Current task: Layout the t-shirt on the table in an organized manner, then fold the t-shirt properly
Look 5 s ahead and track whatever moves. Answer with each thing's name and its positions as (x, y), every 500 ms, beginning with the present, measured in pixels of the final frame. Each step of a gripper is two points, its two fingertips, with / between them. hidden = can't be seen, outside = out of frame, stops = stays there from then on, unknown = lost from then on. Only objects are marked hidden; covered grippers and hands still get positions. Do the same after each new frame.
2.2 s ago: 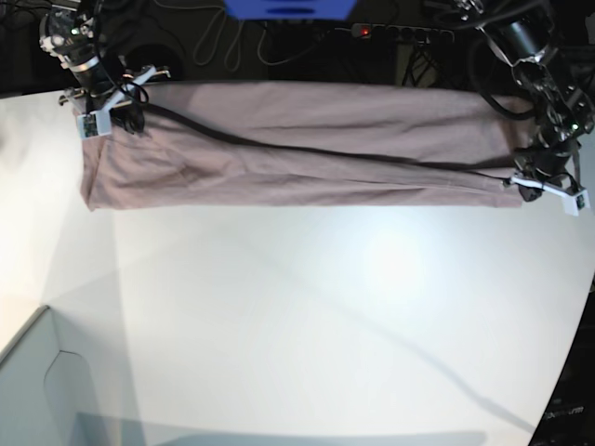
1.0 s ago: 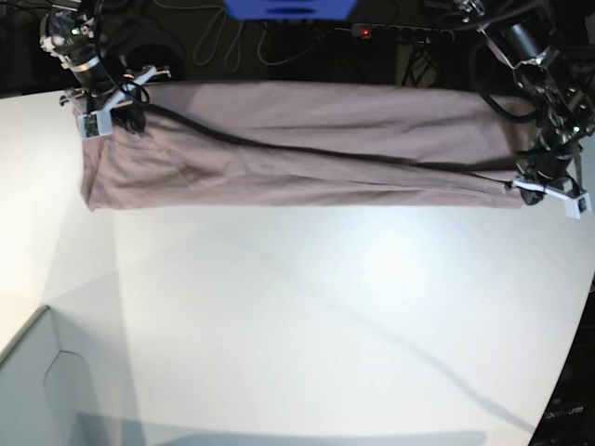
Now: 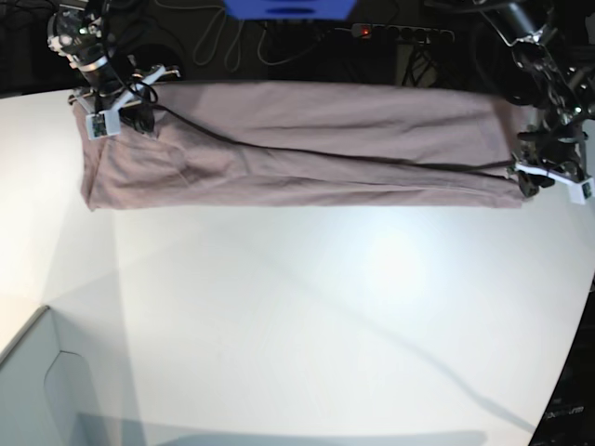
robot's left gripper: (542, 182)/(528, 189) (549, 207)/(534, 215) (542, 197)/(528, 205) (534, 197)/(520, 205) (525, 200)/(524, 201) (541, 203)/(540, 204) (537, 177)/(536, 177) (538, 169)/(537, 169) (535, 169)/(534, 169) (535, 166)/(532, 168) (547, 161)/(522, 174)
robot's right gripper: (149, 129)/(147, 129) (149, 129)/(147, 129) (149, 129)/(147, 129) (149, 129)/(147, 129) (148, 129)/(147, 129) (148, 129)/(147, 129) (145, 132)/(144, 132) (118, 140)/(116, 140) (115, 130)/(114, 130) (131, 121)/(128, 121) (104, 137)/(83, 139)

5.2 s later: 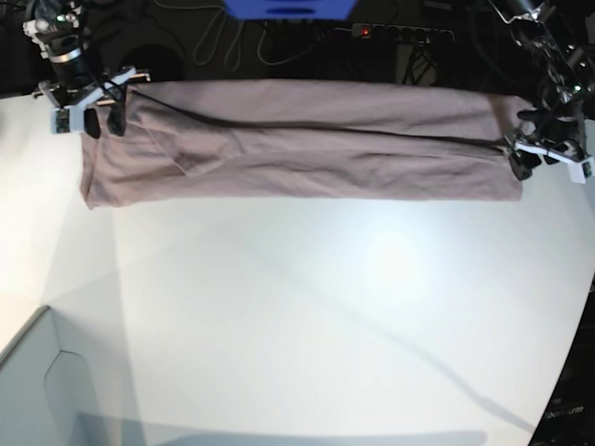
mauve t-shirt: (300, 141) (300, 141) (300, 141) (297, 142) (284, 145) (271, 149) (255, 151) (237, 150) (232, 150) stops
robot's left gripper: (547, 161)/(521, 174) (544, 161)/(519, 174) (534, 154)/(512, 170) (516, 157)/(503, 165) (515, 174)/(512, 175) (502, 210)/(499, 211) (356, 195)/(352, 195) (265, 177)/(261, 176) (238, 176)/(235, 175) (241, 178)/(237, 176) (253, 195)/(221, 179)
robot's right gripper: (120, 133)/(99, 134) (163, 127)/(143, 130) (166, 126)/(146, 129) (166, 129)/(147, 132) stops

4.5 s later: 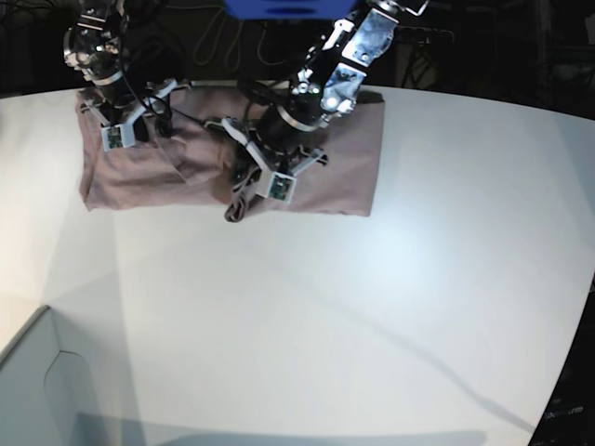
mauve t-shirt: (232, 150) (232, 150) (232, 150) (216, 148) (214, 148) (214, 148) (218, 147) (226, 147) (245, 151) (280, 158) (297, 157)
robot's left gripper: (241, 178)/(237, 176) (253, 195)/(221, 179) (272, 150)/(244, 136) (235, 166)/(208, 145) (407, 196)/(379, 191) (408, 180)/(381, 180) (386, 187)/(361, 190) (372, 200)/(347, 204) (374, 211)/(349, 215) (414, 204)/(387, 205) (466, 167)/(442, 173)
robot's right gripper: (167, 133)/(148, 136) (167, 131)/(148, 134) (167, 131)/(147, 134) (136, 137)/(113, 138) (92, 182)/(61, 177) (90, 165)/(61, 160) (101, 166)/(97, 165) (101, 170)/(97, 169) (169, 186)/(164, 187) (275, 199)/(270, 202) (354, 176)/(350, 180)

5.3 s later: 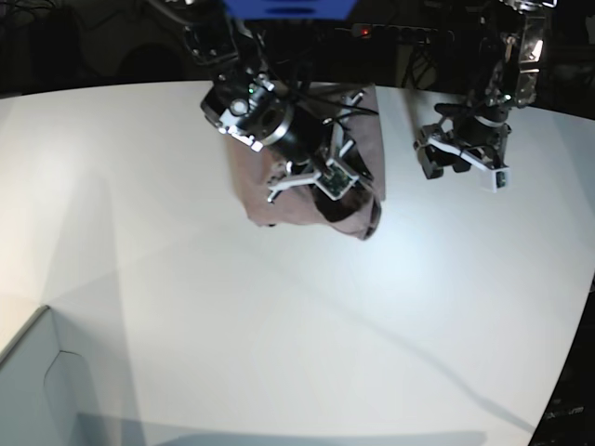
mauve t-shirt: (307, 156) (310, 154) (311, 153) (311, 153) (311, 153) (313, 155) (313, 157) (312, 160) (308, 166) (299, 182) (261, 188)
robot's left gripper: (456, 168)/(432, 173) (473, 168)/(448, 172) (521, 175)/(498, 183) (447, 169)/(416, 176) (397, 147)/(361, 160) (379, 150)/(374, 152) (375, 162)/(371, 164) (375, 165)/(371, 167) (366, 173)/(361, 174) (360, 192)/(355, 193) (308, 243)/(303, 240)
robot's right gripper: (366, 179)/(362, 183) (402, 166)/(384, 190) (301, 160)/(277, 177) (252, 180)/(226, 193) (225, 180)/(199, 192) (225, 183)/(200, 195) (226, 183)/(200, 195) (224, 183)/(198, 196) (205, 186)/(179, 197) (178, 185)/(152, 194) (133, 173)/(107, 178)

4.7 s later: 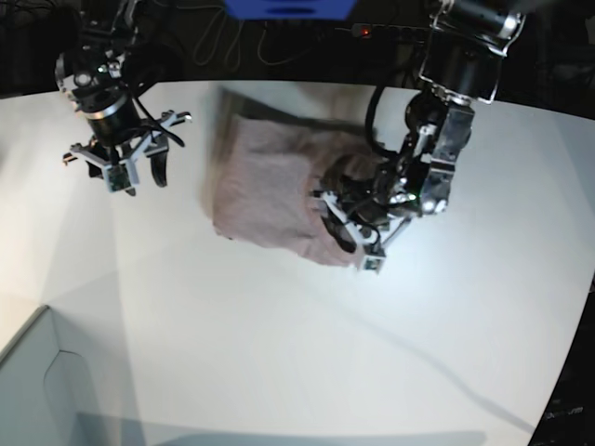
mauve t-shirt: (296, 190) (238, 187) (197, 183) (194, 181) (196, 182) (198, 182) stops
robot's left gripper: (345, 214)/(340, 213) (263, 244)/(259, 240) (198, 243)/(196, 238) (199, 242)/(197, 236) (189, 277)/(178, 236) (320, 368)/(281, 342) (504, 257)/(464, 257) (505, 239)/(466, 239) (496, 216)/(456, 215) (528, 180)/(491, 188) (497, 125)/(479, 129)
robot's right gripper: (162, 183)/(137, 190) (119, 165)/(93, 168) (98, 151)/(74, 152) (99, 141)/(74, 142) (99, 142)/(75, 143) (118, 180)/(117, 180) (137, 179)/(135, 179) (124, 166)/(123, 166) (163, 162)/(162, 162) (165, 141)/(163, 141) (117, 102)/(116, 102)

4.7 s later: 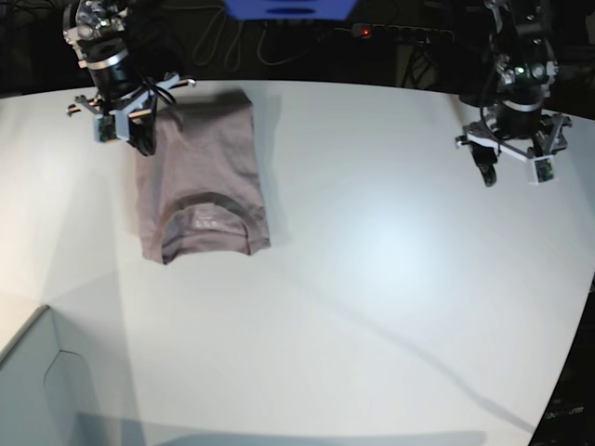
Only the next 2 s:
robot's left gripper: (527, 171)/(489, 179) (478, 91)/(477, 91) outside (377, 0)/(377, 0) (389, 6)/(389, 6)
robot's right gripper: (150, 148)/(149, 148) (122, 59)/(120, 59) (140, 21)/(139, 21) outside outside

